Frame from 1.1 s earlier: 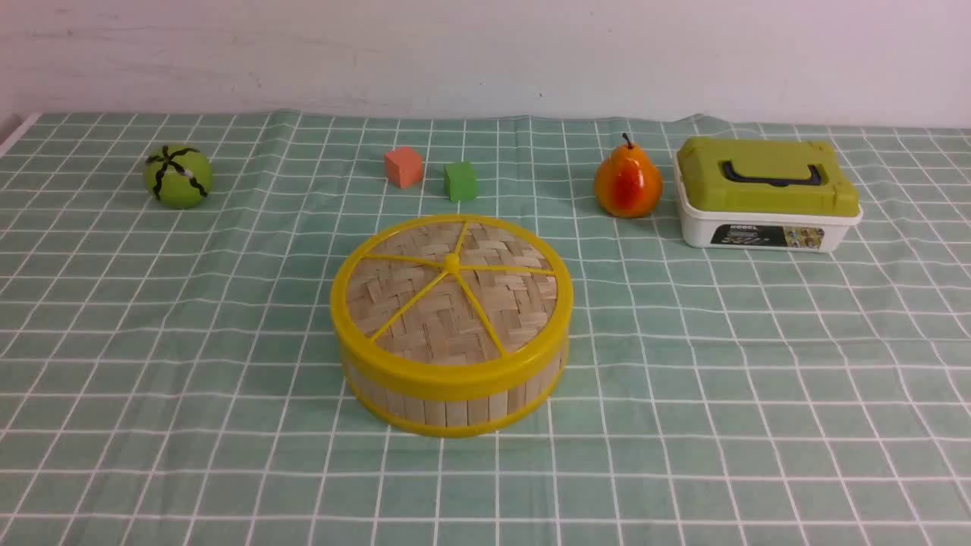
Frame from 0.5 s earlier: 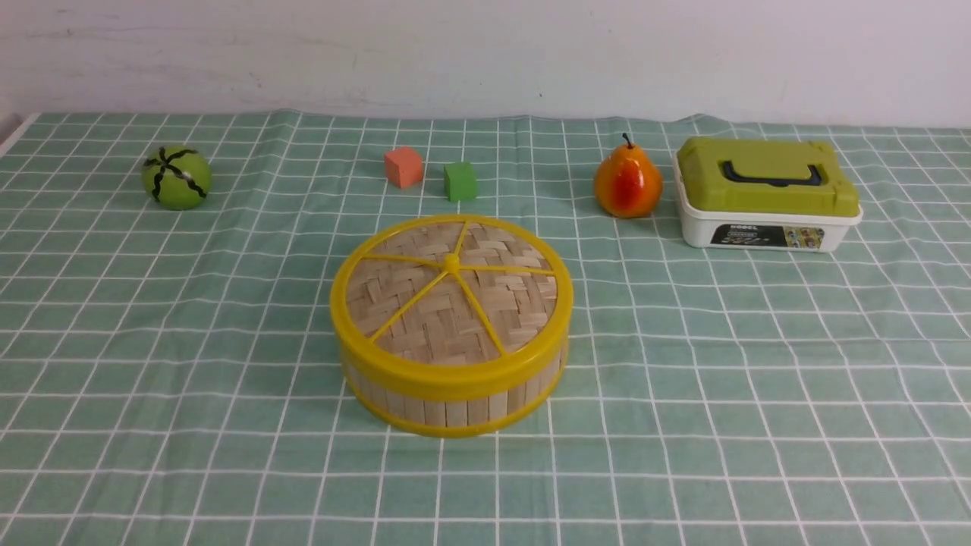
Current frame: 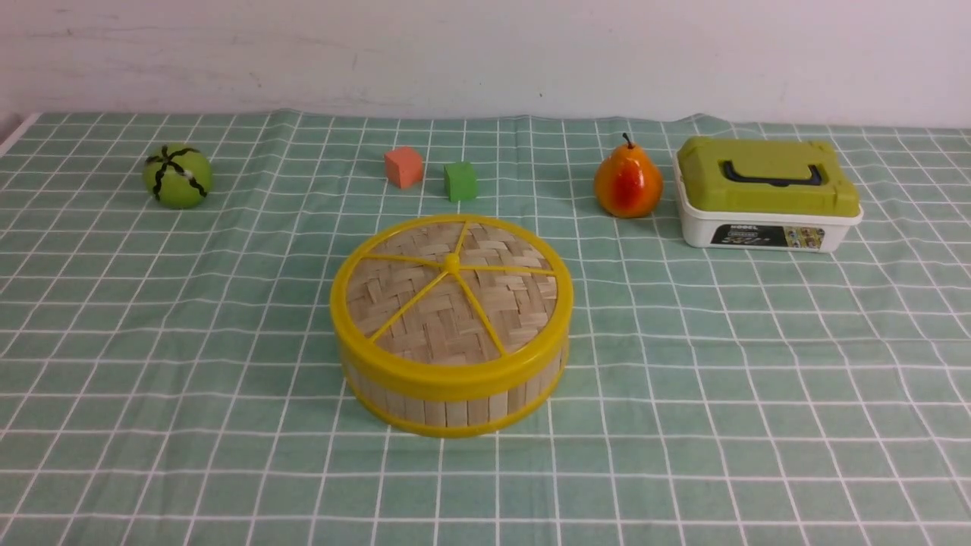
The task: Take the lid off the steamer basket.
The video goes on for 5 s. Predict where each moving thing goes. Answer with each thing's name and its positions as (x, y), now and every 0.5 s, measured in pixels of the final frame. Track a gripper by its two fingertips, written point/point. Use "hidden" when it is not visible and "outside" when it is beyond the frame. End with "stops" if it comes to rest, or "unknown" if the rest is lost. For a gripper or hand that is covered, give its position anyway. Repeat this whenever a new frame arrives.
woven steamer lid with yellow rim: (452, 302) (452, 302) (452, 302) (452, 302) (452, 302) (452, 302) (452, 302) (452, 302) (441, 289) (423, 267) (299, 228)
green toy watermelon: (179, 176) (175, 185) (177, 196) hidden hidden (176, 197) (175, 197) hidden hidden (174, 197) (174, 197)
robot's left gripper: outside (59, 541)/(39, 511) outside (219, 285)/(219, 285) (397, 250)/(397, 250) (430, 261)/(437, 261) (438, 254)/(475, 257) (441, 262)/(476, 265) (445, 262)/(467, 264) (444, 257)/(458, 258) (304, 111)/(322, 114)

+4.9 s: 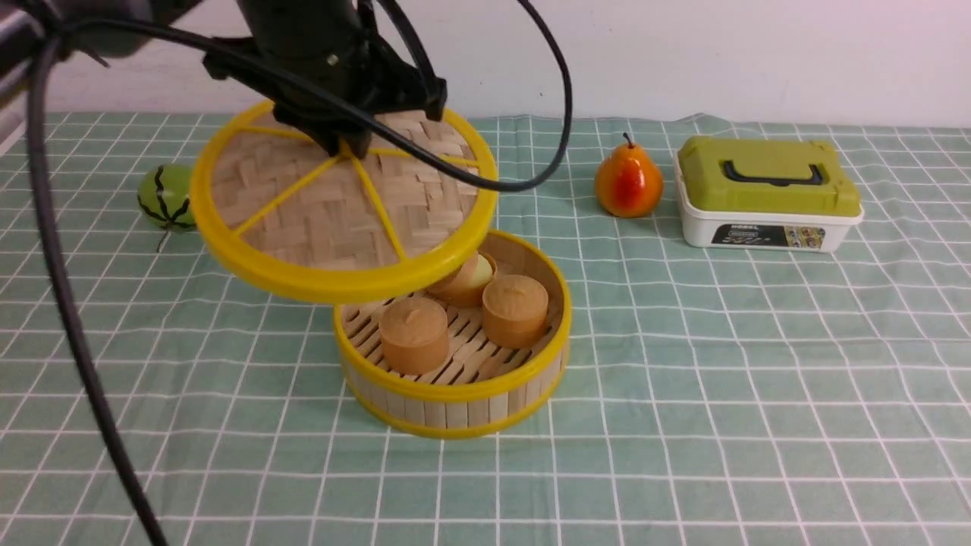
woven steamer lid with yellow rim: (344, 196) (115, 356) (190, 414) (197, 419) stops
robot's left gripper: (341, 136)/(358, 139) (115, 290)/(135, 290) (183, 361)/(199, 360) (174, 375)/(207, 371) (56, 228)/(56, 228) outside outside outside outside outside outside

